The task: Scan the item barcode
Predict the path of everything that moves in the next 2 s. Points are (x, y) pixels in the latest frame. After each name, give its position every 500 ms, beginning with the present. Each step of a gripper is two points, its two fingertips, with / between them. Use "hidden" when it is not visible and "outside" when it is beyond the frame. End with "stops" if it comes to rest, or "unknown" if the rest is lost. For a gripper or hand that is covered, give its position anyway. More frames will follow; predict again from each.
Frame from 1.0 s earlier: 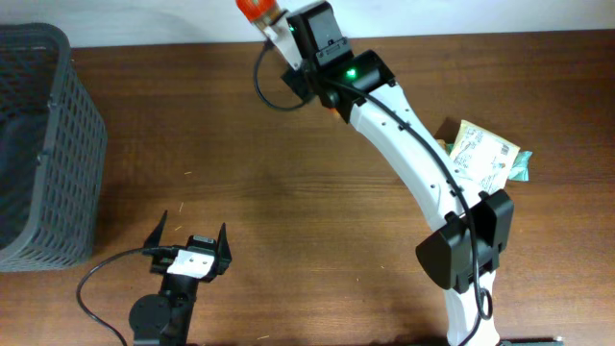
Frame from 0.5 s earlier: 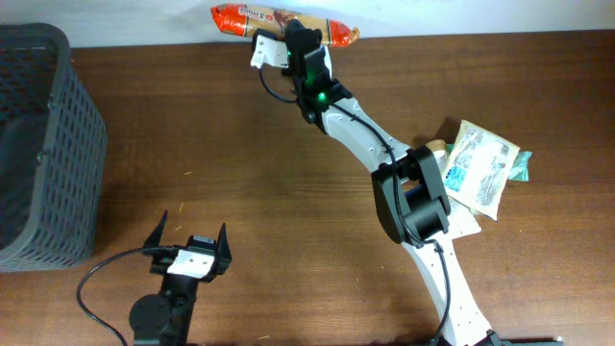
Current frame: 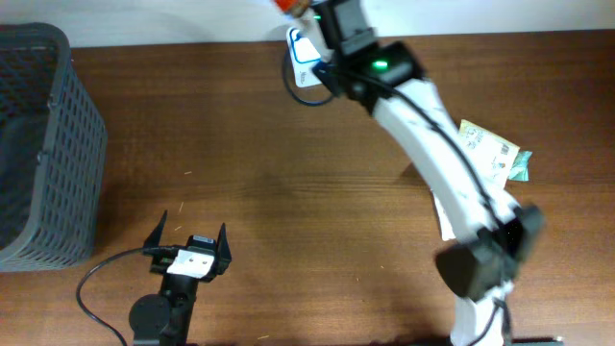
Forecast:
orange spaghetti packet: (325, 40) (407, 172) (417, 185) stops
right gripper: (313, 46)/(338, 31) (394, 136)/(431, 132) (415, 122)/(470, 120) (433, 163)/(493, 160) (430, 198)/(487, 193)

